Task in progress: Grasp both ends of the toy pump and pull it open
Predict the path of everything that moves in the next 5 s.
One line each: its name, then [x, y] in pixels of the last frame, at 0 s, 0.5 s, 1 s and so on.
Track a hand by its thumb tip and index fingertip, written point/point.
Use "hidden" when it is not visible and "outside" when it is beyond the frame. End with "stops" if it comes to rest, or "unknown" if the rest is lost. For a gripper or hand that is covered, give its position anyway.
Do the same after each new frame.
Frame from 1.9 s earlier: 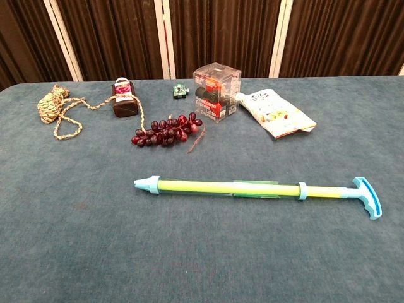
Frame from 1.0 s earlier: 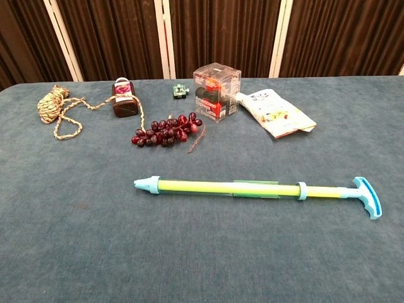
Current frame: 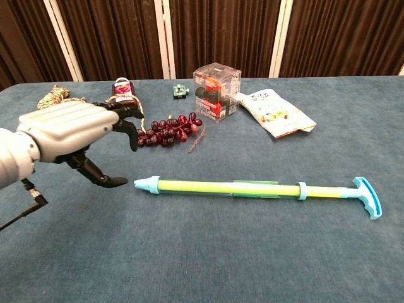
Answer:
blue and yellow toy pump: [259, 190] [259, 190] [259, 190] [246, 177] [232, 175] [214, 172] [208, 165] [205, 162] stops
left robot hand: [127, 181]/[134, 150] [155, 193]/[158, 165] [173, 199]/[172, 174] [176, 199]/[166, 183] [162, 193]/[152, 178] [138, 178]/[130, 160] [133, 166]/[126, 147] [130, 161]/[123, 143] [131, 160]/[123, 143] [130, 163]/[123, 145] [127, 161]/[120, 143]
right robot hand: outside outside outside outside outside outside outside [340, 187]/[343, 163] [319, 187]/[326, 166] [303, 184]/[311, 165] [296, 184]/[304, 166]

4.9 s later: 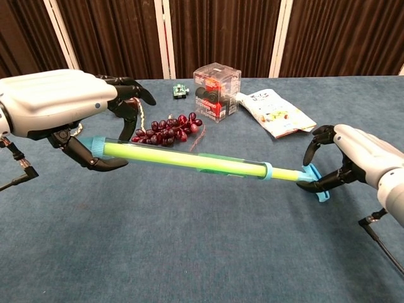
blue and yellow toy pump: [203, 162] [203, 162] [203, 162] [203, 162] [206, 155] [211, 136] [230, 124] [247, 115] [252, 117] [277, 153] [293, 174]
left robot hand: [128, 162]/[121, 143] [127, 160]/[120, 142] [127, 160]/[120, 142] [127, 159]/[120, 140] [125, 154]/[118, 136] [114, 145]/[107, 127] [97, 146]/[91, 131] [83, 147]/[78, 134] [78, 155]/[73, 142] [54, 175]/[78, 121] [10, 164]/[37, 88]
right robot hand: [297, 183]/[305, 165] [294, 187]/[301, 167] [291, 188]/[298, 170] [292, 184]/[299, 172] [301, 174]/[308, 164] [325, 145]/[332, 136] outside outside outside outside outside

